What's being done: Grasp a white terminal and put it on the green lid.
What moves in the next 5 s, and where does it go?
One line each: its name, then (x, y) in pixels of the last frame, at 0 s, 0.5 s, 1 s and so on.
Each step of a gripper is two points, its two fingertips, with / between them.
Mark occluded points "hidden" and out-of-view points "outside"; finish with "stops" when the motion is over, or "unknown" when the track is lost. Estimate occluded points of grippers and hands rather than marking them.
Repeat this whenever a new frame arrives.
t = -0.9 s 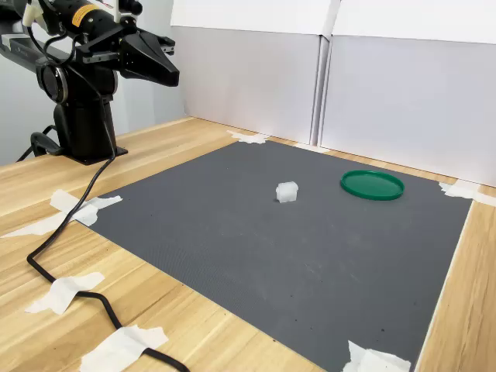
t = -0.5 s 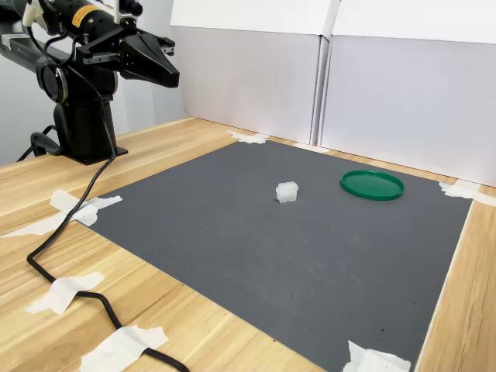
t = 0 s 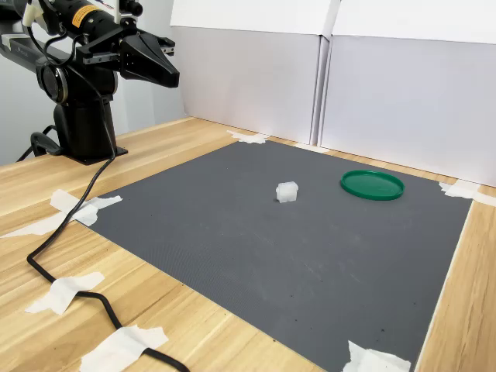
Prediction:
black robot gripper: (174, 81)/(177, 79) (178, 69)/(182, 67) (194, 74)/(199, 71) (220, 93)/(233, 84) (252, 143)/(276, 121) (261, 186)/(284, 160) (262, 201)/(285, 174) (276, 190)/(294, 165) (277, 196)/(294, 172) (277, 204)/(291, 184) (291, 198)/(298, 189)

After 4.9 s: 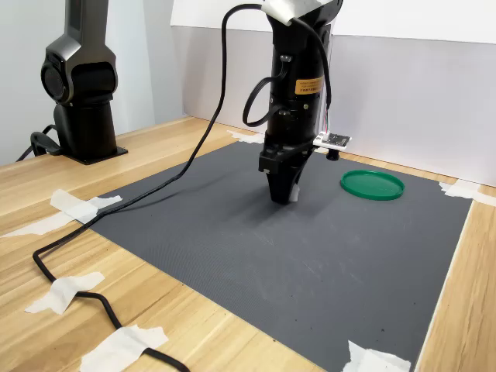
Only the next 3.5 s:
white terminal: (288, 192) hidden hidden hidden (372, 174) stops
black robot gripper: (280, 202)/(288, 193) (334, 182)/(339, 175) (367, 175)/(370, 169) (376, 176)/(378, 164) (378, 109)/(380, 93) outside (171, 63)/(175, 59) (165, 80)/(169, 77)

